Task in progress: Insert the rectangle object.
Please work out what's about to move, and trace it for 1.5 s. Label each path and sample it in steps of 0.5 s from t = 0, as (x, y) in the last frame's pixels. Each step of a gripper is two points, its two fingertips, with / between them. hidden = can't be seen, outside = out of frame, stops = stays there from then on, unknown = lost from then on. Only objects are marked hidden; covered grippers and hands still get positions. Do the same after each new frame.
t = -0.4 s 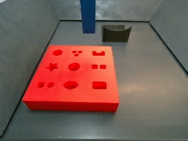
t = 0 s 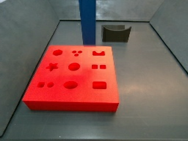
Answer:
blue rectangular block: (88, 12) (95, 34) (101, 49) (100, 54)
robot gripper: outside (81, 24)/(108, 23) (89, 41)/(113, 41) (89, 47)/(112, 47)

